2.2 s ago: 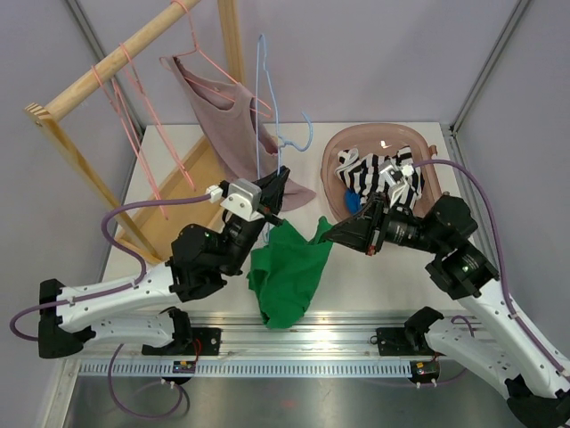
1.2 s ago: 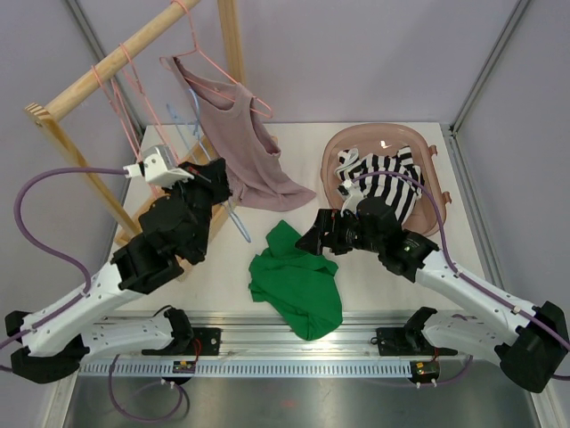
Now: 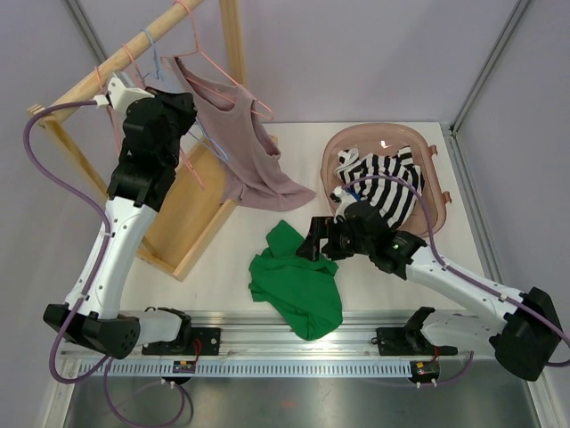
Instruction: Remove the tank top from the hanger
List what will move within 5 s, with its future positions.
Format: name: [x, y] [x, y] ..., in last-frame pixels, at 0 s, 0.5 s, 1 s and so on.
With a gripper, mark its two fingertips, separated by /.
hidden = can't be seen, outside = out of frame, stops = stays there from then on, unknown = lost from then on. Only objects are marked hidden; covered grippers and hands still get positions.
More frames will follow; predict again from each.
green tank top: [297, 281] [298, 277] [299, 271] [302, 251] [353, 173] [360, 178] [356, 185] stops
robot's left gripper: [188, 97]/[189, 95] [186, 119]/[206, 94] [183, 135]/[207, 124] [169, 208]/[197, 212] [162, 245]/[192, 250] [149, 245]/[179, 249] [162, 203]/[192, 201] [174, 126]/[202, 115] [201, 82]/[230, 64] [211, 71]/[233, 56] [215, 64]/[215, 64]
robot's right gripper: [298, 252]/[322, 250] [284, 277]/[312, 268] [295, 272]/[295, 271] [298, 236]/[301, 235] [363, 142]/[365, 142] [358, 144]/[382, 144] [359, 148]/[393, 150] [354, 181]/[384, 183] [350, 197]/[376, 198] [345, 205]/[370, 205] [345, 206]/[369, 205]

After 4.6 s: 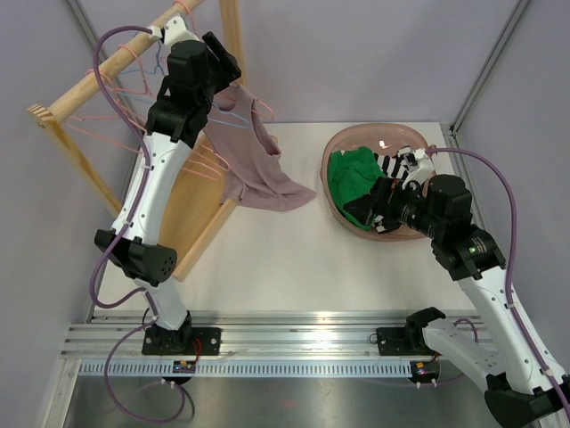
mauve tank top: [243, 144] [243, 151] [248, 159] [252, 174] [261, 215] [266, 238] [267, 244] [276, 232] [271, 239] [288, 251] [297, 262]
pink wire hanger: [213, 73] [215, 76] [228, 91] [238, 128] [253, 192] [257, 221] [255, 228] [255, 231] [273, 187] [277, 129] [261, 117]
robot's left gripper: [212, 71]/[231, 59] [215, 60]/[215, 60] [222, 48]/[222, 48] [231, 99]/[231, 99] [251, 188]/[251, 188] [257, 225]/[257, 225] [255, 230]/[255, 230] [249, 235]/[249, 235] [258, 208]/[258, 208] [286, 136]/[286, 136] [266, 118]/[266, 118]
robot's right gripper: [346, 205]/[370, 205] [345, 206]/[369, 205] [346, 207]/[370, 206] [348, 208]/[372, 206] [327, 204]/[343, 199] [295, 202]/[309, 196] [304, 189]/[305, 189] [325, 176]/[325, 176] [316, 196]/[316, 196] [320, 209]/[320, 209] [292, 232]/[300, 228]

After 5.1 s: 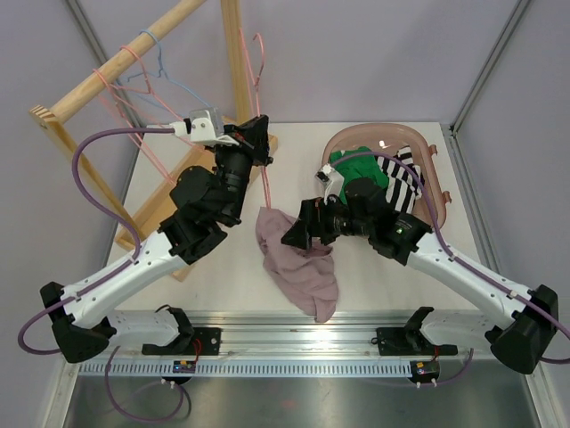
mauve tank top: [298, 263] [296, 265] [296, 265] [296, 265] [296, 265] [295, 265] [293, 262] [300, 244] [337, 174] [393, 165] [391, 182]
pink wire hanger: [258, 116] [246, 96] [198, 77] [201, 80] [199, 81] stops
robot's left gripper: [263, 116]/[263, 116] [250, 87]/[250, 87] [200, 72]/[200, 72] [201, 78]/[201, 78] [201, 92]/[217, 71] [206, 90]/[229, 64] [219, 126]/[248, 118] [208, 197]/[233, 204] [217, 241]/[241, 257] [212, 245]/[240, 255] [192, 238]/[223, 240]
robot's right gripper: [283, 239]/[303, 232] [293, 231]/[317, 224] [296, 236]/[320, 230] [296, 239]/[320, 233] [292, 242]/[318, 236] [287, 267]/[314, 257] [296, 262]/[297, 262] [300, 232]/[302, 231] [340, 157]/[343, 156] [405, 144]/[408, 145] [385, 175]/[400, 177]

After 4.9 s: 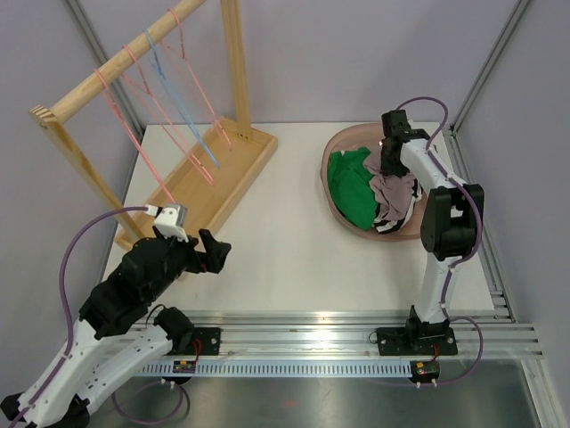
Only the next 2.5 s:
robot's left gripper: [198, 240]/[229, 244] [164, 234]/[197, 227] [144, 228]/[181, 222] [126, 228]/[167, 225] [117, 241]/[159, 238] [119, 243]/[161, 240]
robot's right gripper: [389, 175]/[396, 176] [391, 147]/[424, 153] [390, 188]/[428, 191] [418, 221]/[458, 225] [416, 228]/[455, 232] [413, 225]/[453, 230]

